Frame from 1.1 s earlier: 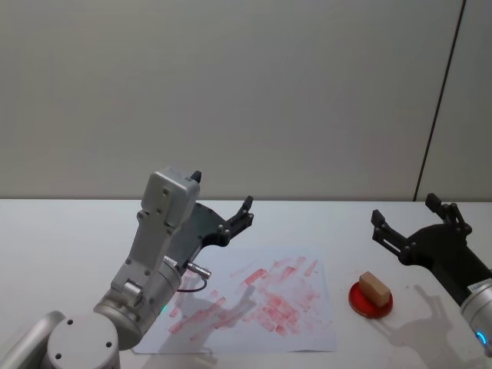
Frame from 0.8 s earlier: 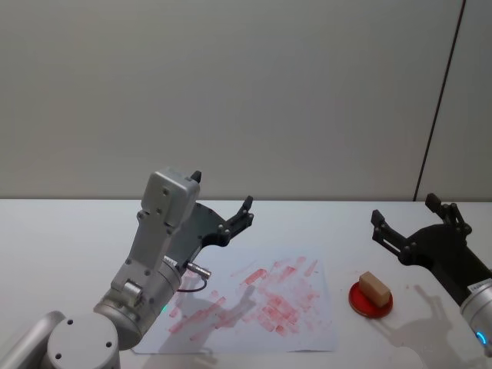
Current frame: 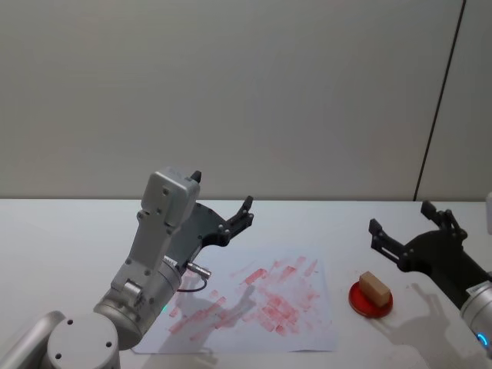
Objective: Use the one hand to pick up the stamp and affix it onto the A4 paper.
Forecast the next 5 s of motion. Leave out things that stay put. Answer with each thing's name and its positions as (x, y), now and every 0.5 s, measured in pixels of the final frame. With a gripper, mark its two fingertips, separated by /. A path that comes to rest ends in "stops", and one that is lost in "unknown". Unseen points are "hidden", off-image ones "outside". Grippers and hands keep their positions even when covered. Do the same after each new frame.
wooden block stamp: (374, 289) (374, 289) (374, 289) (374, 289) (374, 289) (371, 288) (352, 285) (333, 283) (320, 294) (316, 313) (314, 323)
robot's right gripper: (374, 226)/(423, 209) (369, 253)/(413, 231) (361, 276)/(401, 252) (355, 291)/(393, 266) (356, 295)/(383, 277) (364, 289)/(373, 283) (354, 276)/(363, 269) (326, 273)/(334, 266) (310, 298)/(318, 290) (306, 316)/(314, 308) (306, 328)/(313, 320)

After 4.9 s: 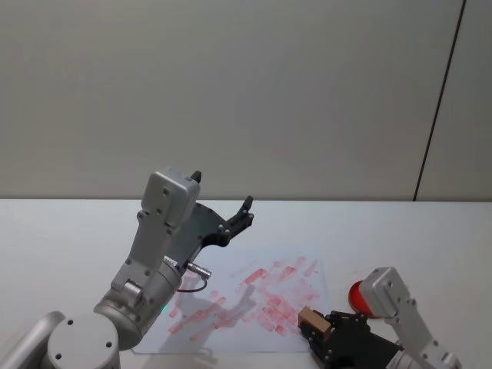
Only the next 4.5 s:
wooden block stamp: (314, 324) (314, 319) (314, 314) (327, 266) (354, 263) (371, 271) (374, 279) (374, 288) stops
robot's right gripper: (306, 327)/(313, 319) (305, 330)/(313, 322) (305, 315)/(313, 307) (317, 267)/(326, 260) (345, 263)/(354, 257) (363, 272)/(372, 266) (365, 279)/(374, 273) (365, 288)/(374, 283) (356, 291)/(379, 276) (345, 271)/(384, 249)

